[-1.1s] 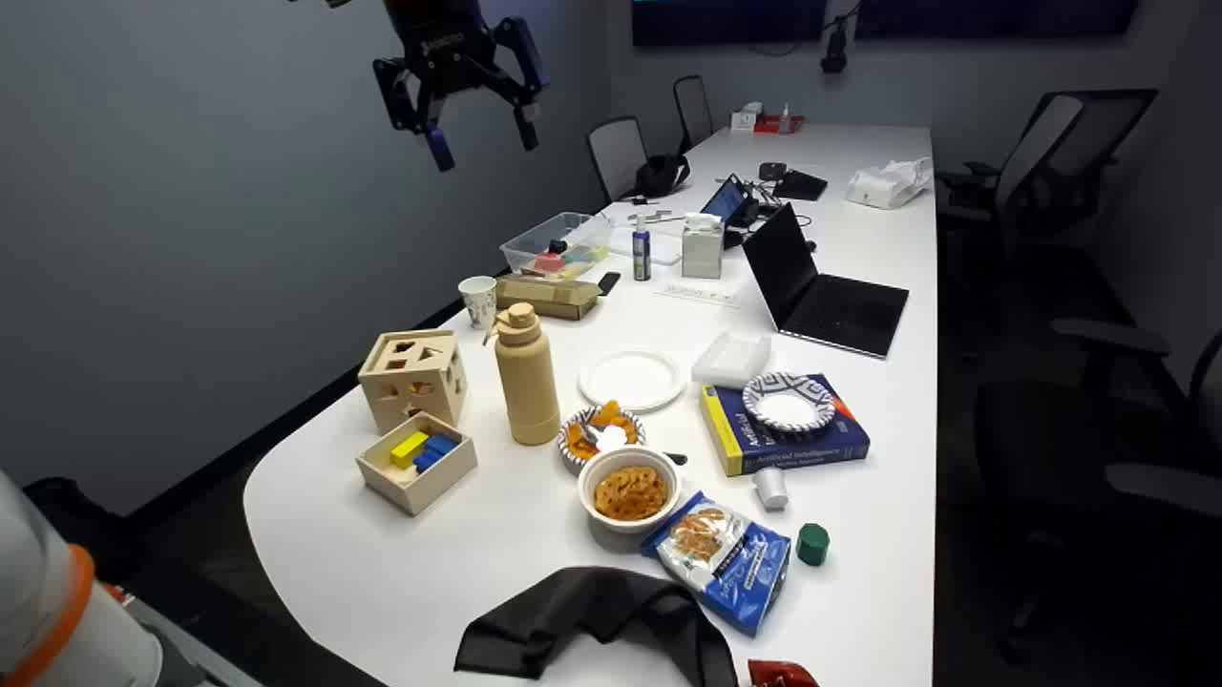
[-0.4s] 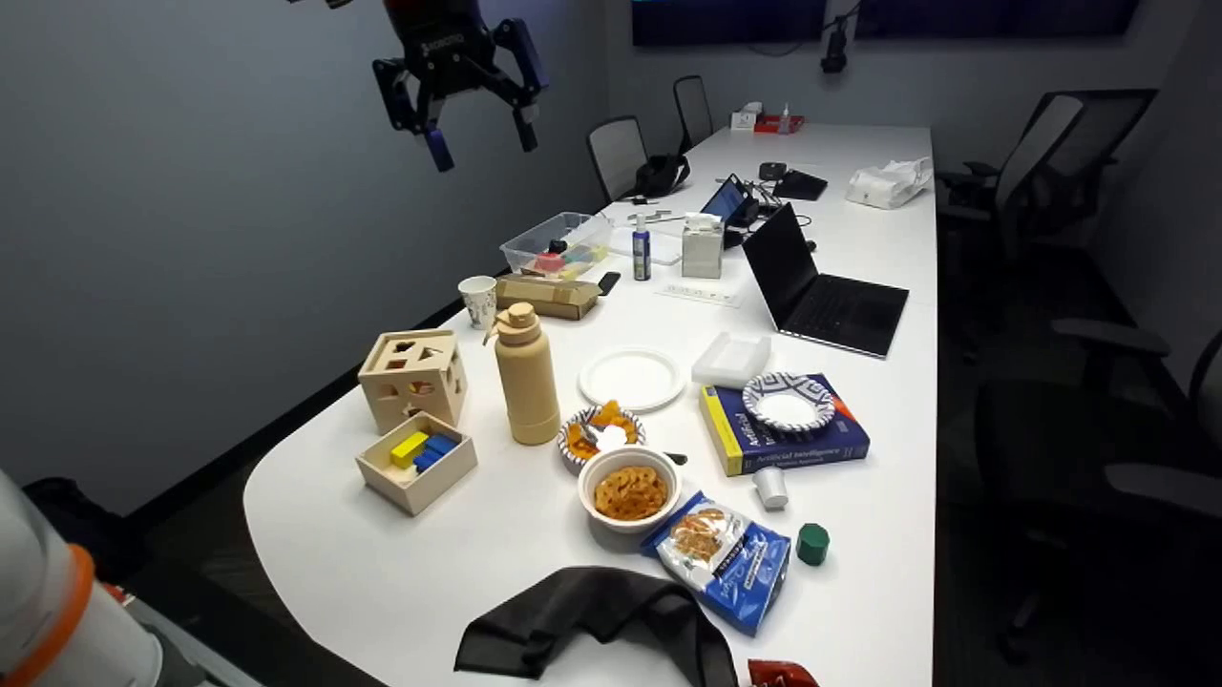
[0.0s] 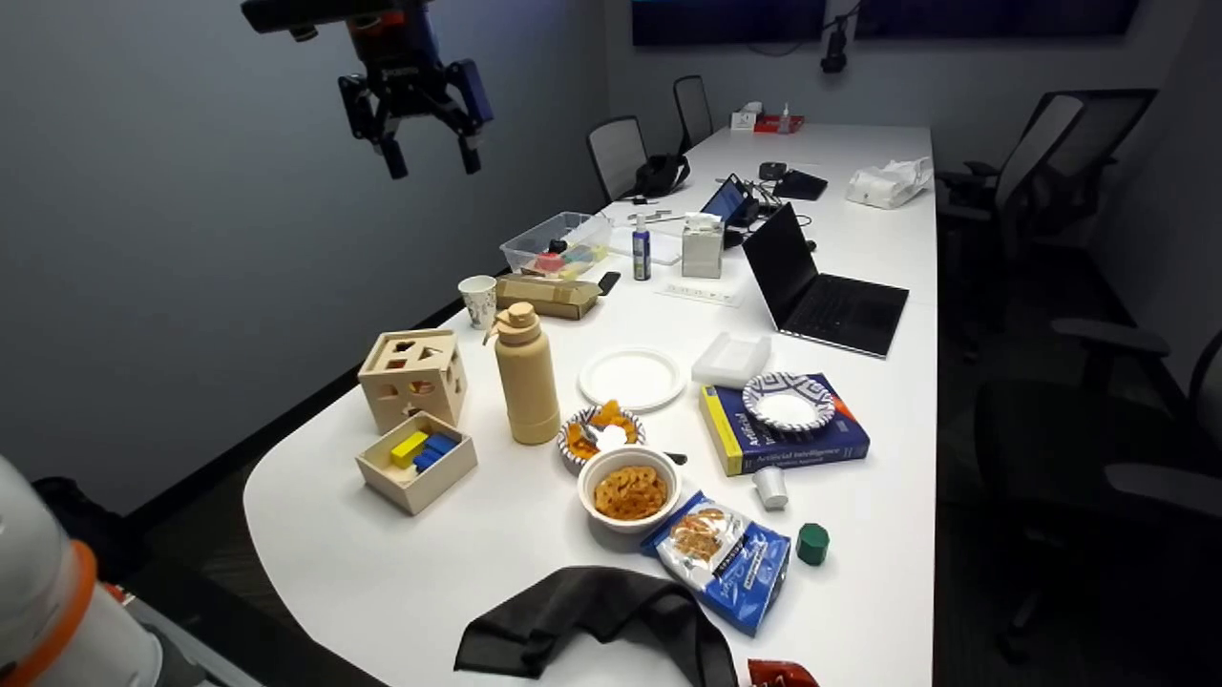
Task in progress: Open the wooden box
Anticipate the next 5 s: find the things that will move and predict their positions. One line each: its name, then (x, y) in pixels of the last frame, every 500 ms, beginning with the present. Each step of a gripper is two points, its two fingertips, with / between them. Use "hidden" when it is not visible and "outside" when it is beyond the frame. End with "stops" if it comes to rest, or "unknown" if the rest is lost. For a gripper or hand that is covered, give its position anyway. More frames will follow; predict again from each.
gripper: (475, 174)/(407, 180) (416, 206)/(368, 206) (416, 260)/(384, 257) (426, 296)/(396, 291) (442, 321)/(411, 318) (439, 335)/(405, 334) (437, 342)/(401, 344) (439, 346)/(403, 348) (444, 347)/(408, 351) (451, 346)/(417, 350) (457, 344)/(423, 349)

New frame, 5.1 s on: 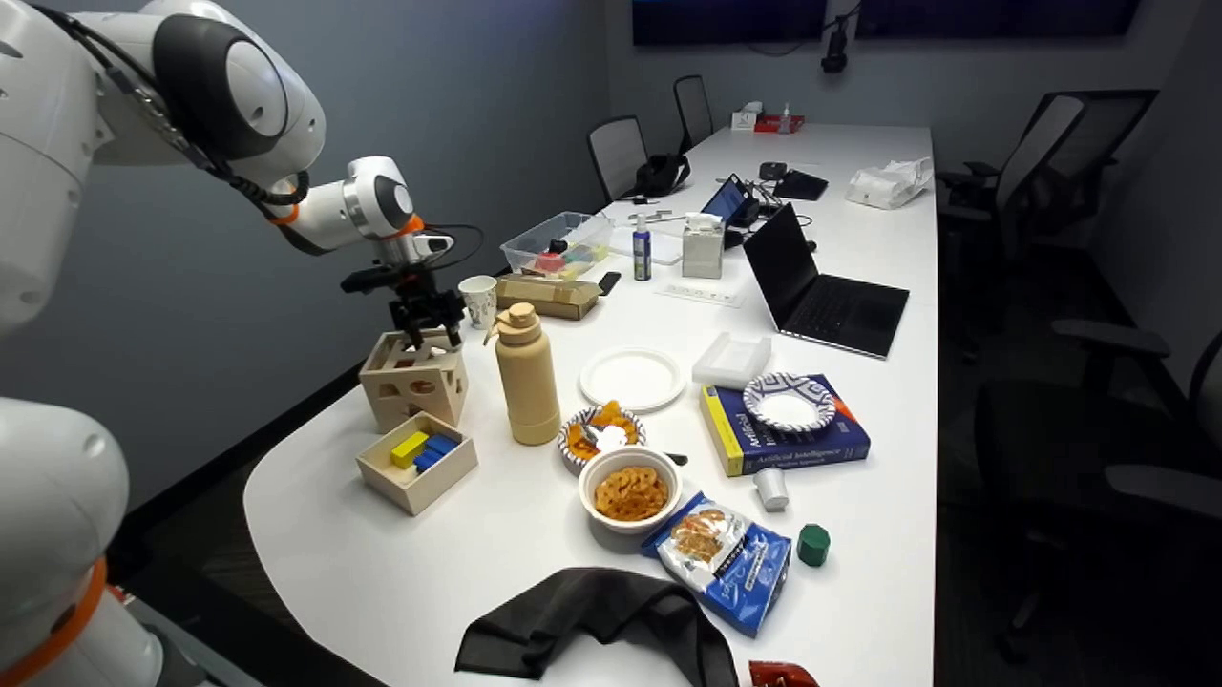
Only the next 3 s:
wooden box lid with shape cutouts: (424, 351) (430, 351) (439, 351) (446, 351) stops
gripper: (458, 344)/(425, 349) (465, 343)/(433, 348) (473, 342)/(441, 348) (483, 343)/(452, 349) (485, 341)/(454, 348) (481, 335)/(448, 342) (475, 324)/(440, 328)

